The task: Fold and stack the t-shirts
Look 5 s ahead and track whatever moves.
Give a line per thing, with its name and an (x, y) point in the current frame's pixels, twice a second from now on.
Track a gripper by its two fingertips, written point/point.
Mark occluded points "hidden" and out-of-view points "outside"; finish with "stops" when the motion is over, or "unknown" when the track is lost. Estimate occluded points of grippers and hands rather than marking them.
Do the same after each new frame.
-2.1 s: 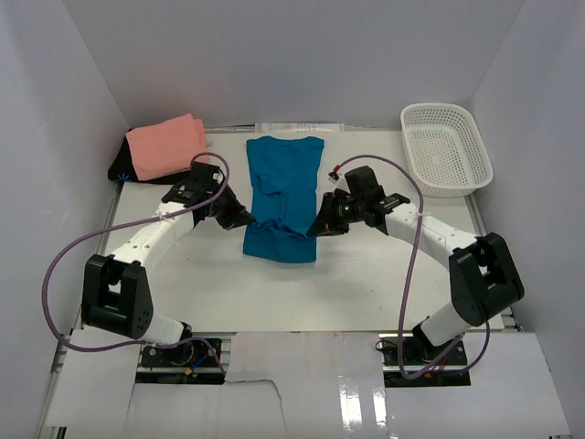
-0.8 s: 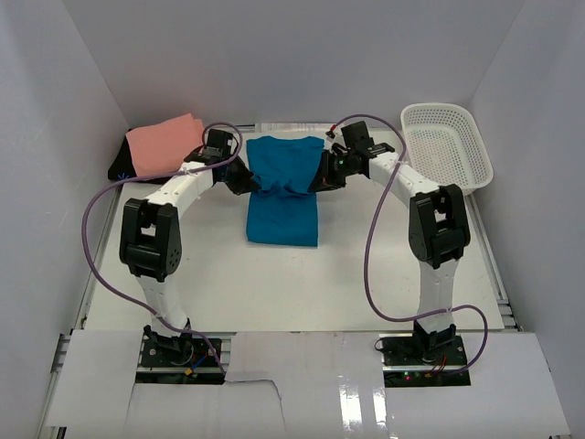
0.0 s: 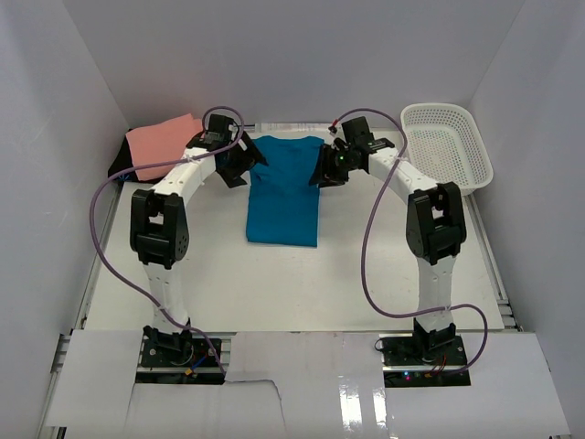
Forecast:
teal t-shirt: (284, 190) (284, 190) (284, 190) (284, 190) (284, 190) (284, 190) (284, 190) (284, 190) (284, 191) (291, 222) (293, 238)
robot's left gripper: (247, 182)/(266, 165) (233, 241)/(254, 225) (237, 255)/(254, 236) (241, 247)/(256, 227) (242, 246)/(257, 226) (243, 243)/(257, 224) (244, 244)/(255, 227) (249, 240)/(254, 234) (252, 240)/(252, 240) (257, 269)/(257, 269) (259, 292)/(259, 292)
robot's right gripper: (310, 183)/(319, 185) (319, 246)/(329, 249) (304, 246)/(312, 253) (305, 240)/(314, 246) (309, 240)/(318, 247) (312, 238)/(315, 241) (314, 240)/(314, 240) (314, 241)/(314, 241) (314, 241)/(314, 241) (322, 273)/(322, 273) (334, 292)/(334, 292)

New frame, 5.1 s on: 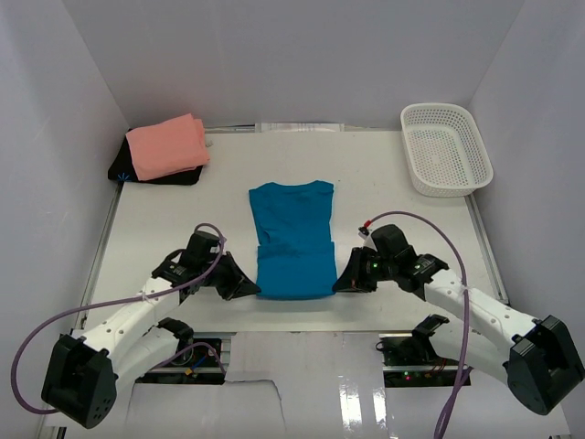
teal t-shirt: (293, 241) (293, 240) (292, 233) (291, 223) (291, 217) (291, 216) (291, 210) stops
robot's left gripper: (260, 290)/(260, 290) (260, 283)/(260, 283) (263, 263)/(263, 263) (254, 225)/(254, 225) (256, 203)/(256, 203) (260, 192)/(260, 192) (260, 182)/(260, 182) (258, 180)/(258, 180) (252, 193)/(265, 173) (242, 162)/(257, 143) (288, 190)/(301, 177)
robot's right gripper: (334, 287)/(334, 288) (334, 284)/(334, 284) (328, 261)/(328, 261) (326, 234)/(326, 234) (325, 216)/(325, 216) (326, 201)/(326, 201) (323, 183)/(324, 183) (318, 181)/(319, 182) (314, 174)/(324, 178) (316, 164)/(323, 166) (310, 180)/(310, 180)

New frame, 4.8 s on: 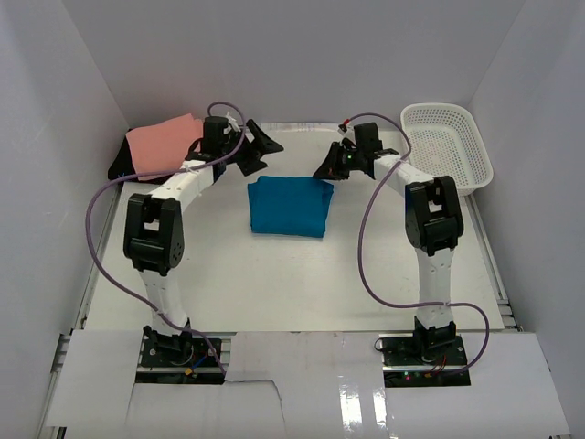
teal t-shirt: (290, 206) (289, 207) (285, 207) (285, 207) (285, 207) (289, 206) (290, 203) (265, 179) (239, 153) (205, 131) (175, 132)
robot's left gripper: (268, 164)/(282, 149) (288, 196)/(301, 183) (278, 192)/(295, 179) (248, 188)/(270, 175) (240, 205)/(262, 193) (254, 200)/(267, 192) (262, 193)/(262, 193) (229, 147)/(229, 147) (225, 129)/(225, 129) (191, 112)/(191, 112) (148, 118)/(148, 118)
robot's right gripper: (314, 176)/(314, 176) (312, 191)/(312, 191) (320, 186)/(320, 186) (319, 182)/(319, 182) (326, 175)/(327, 175) (334, 180)/(334, 180) (338, 182)/(338, 183) (341, 190)/(342, 190) (342, 192)/(342, 192) (342, 200)/(342, 200) (340, 200)/(341, 201)

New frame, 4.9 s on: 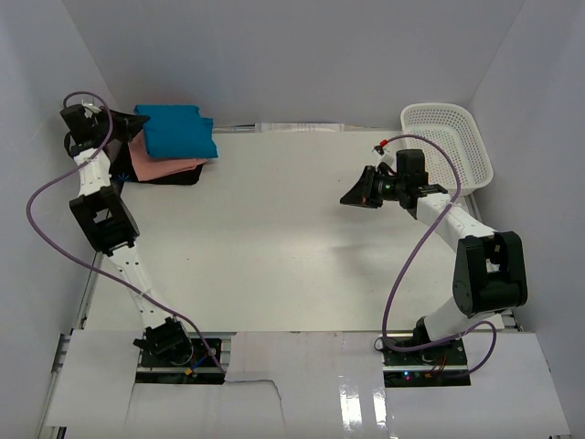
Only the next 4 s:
robot's left gripper: (149, 117)/(149, 117) (146, 120)/(146, 120) (139, 123)/(139, 123) (135, 126)/(135, 126) (128, 133)/(133, 123) (122, 135)/(132, 118) (162, 154)/(184, 138) (171, 192)/(199, 181) (165, 199)/(195, 188)
robot's right gripper: (341, 200)/(341, 200) (339, 201)/(340, 201) (339, 202)/(339, 202) (338, 206)/(338, 206) (338, 208)/(338, 208) (338, 212)/(338, 212) (334, 211)/(337, 212) (340, 212)/(360, 209) (345, 217)/(365, 211)

